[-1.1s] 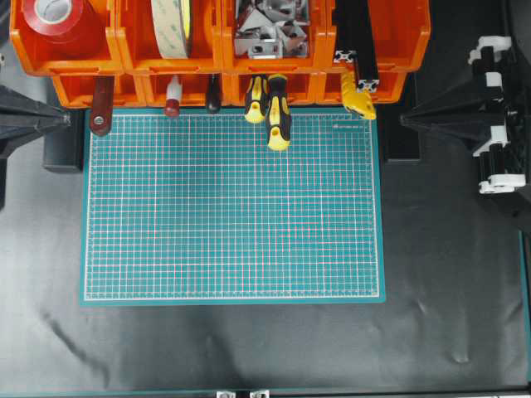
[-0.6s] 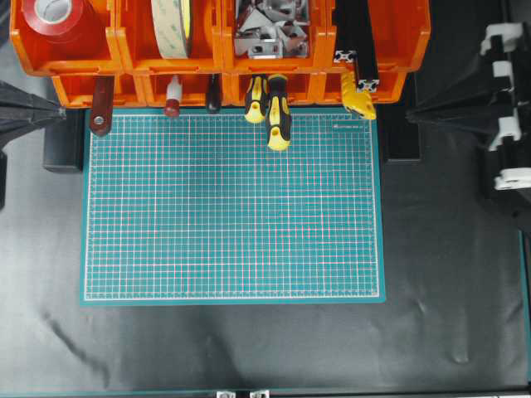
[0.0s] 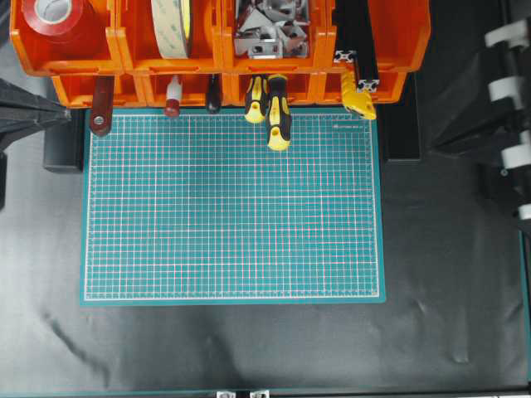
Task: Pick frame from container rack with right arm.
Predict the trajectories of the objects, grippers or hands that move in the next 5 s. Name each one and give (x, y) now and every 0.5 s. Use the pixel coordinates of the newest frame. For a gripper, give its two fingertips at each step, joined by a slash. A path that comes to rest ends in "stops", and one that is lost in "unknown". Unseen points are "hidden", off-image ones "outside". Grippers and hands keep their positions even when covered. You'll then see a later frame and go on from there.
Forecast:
black aluminum extrusion frame: (363, 40) (363, 40) (363, 40) (363, 40) (363, 40) (363, 40) (363, 40) (369, 47) (378, 106) (333, 250) (295, 260)
robot's left gripper: (57, 96)/(57, 104) (63, 101)/(63, 109) (75, 110)/(74, 118) (71, 110)/(70, 118) (71, 110)/(70, 118) (72, 111)/(71, 119) (72, 111)/(71, 119) (72, 111)/(71, 119) stops
robot's right gripper: (434, 153)/(431, 140) (414, 117)/(416, 105) (399, 134)/(408, 97) (376, 135)/(390, 85) (351, 117)/(362, 69) (349, 99)/(361, 51) (347, 90)/(356, 54) (358, 94)/(363, 75) (376, 175)/(384, 162) (352, 322)/(351, 313) (323, 294)/(312, 287)

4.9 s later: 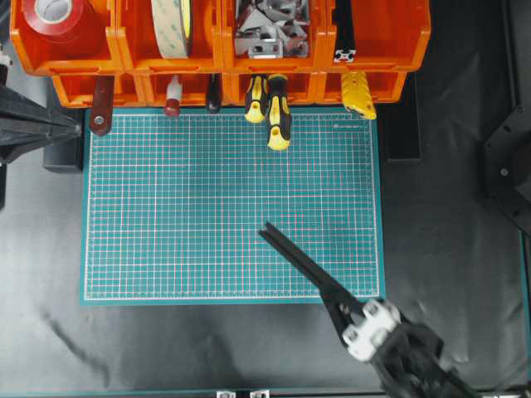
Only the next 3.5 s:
black aluminum extrusion frame: (304, 265) (256, 237) (251, 227) (246, 217) (269, 212) (274, 211) stops
robot's left gripper: (71, 114)/(70, 122) (71, 115)/(70, 123) (73, 116)/(72, 124) (74, 117)/(73, 125) (74, 118)/(73, 126) (74, 118)/(73, 126) (75, 119)/(74, 127) (78, 123)/(76, 131)
robot's right gripper: (331, 307)/(320, 300) (276, 266)/(262, 258) (258, 243)/(244, 234) (269, 255)/(255, 244) (288, 277)/(258, 248) (293, 273)/(270, 235) (306, 269)/(298, 217) (349, 238)/(358, 176)

